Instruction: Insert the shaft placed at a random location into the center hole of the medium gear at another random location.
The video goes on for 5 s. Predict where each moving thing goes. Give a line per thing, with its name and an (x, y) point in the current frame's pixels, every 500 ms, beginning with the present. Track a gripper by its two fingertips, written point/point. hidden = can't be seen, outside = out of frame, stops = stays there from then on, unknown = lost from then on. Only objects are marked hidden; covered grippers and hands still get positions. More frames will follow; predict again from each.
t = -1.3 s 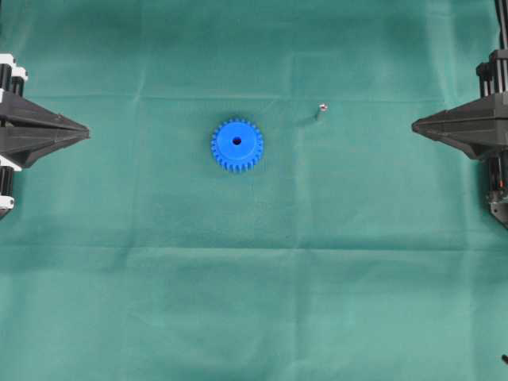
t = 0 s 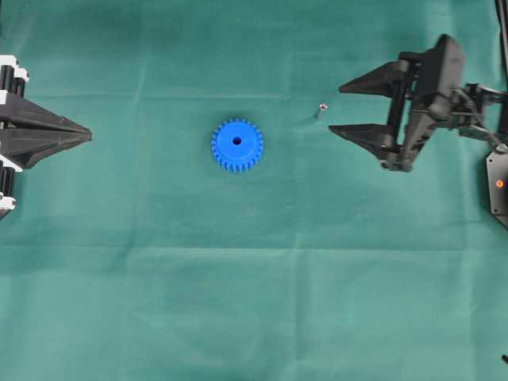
small metal shaft: (321, 112) (321, 112) (320, 111) (320, 111) (322, 103) (312, 100) (262, 116) (240, 127) (236, 134) stops
right gripper: (339, 89)/(329, 128) (329, 92)/(321, 121) (323, 97)/(318, 116) (318, 101)/(315, 110) (320, 92)/(317, 102) (311, 88)/(307, 98) (260, 105)/(257, 115) (236, 116)/(234, 127) (233, 125)/(230, 135) (233, 128)/(231, 137) (233, 129)/(230, 139)

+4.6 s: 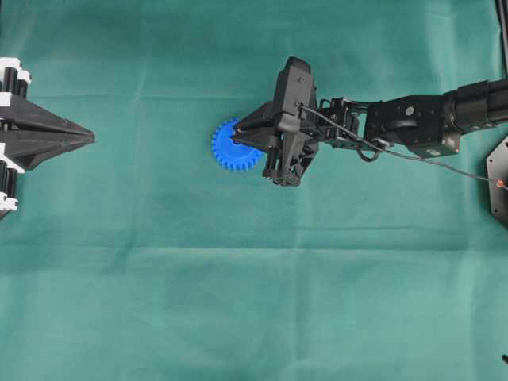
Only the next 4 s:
right gripper: (233, 128)/(231, 137) (232, 129)/(230, 139) (232, 130)/(229, 141) (235, 124)/(231, 145) (244, 99)/(238, 136) (260, 79)/(253, 129) (312, 80)/(306, 130) (355, 81)/(349, 133) (361, 83)/(356, 134)

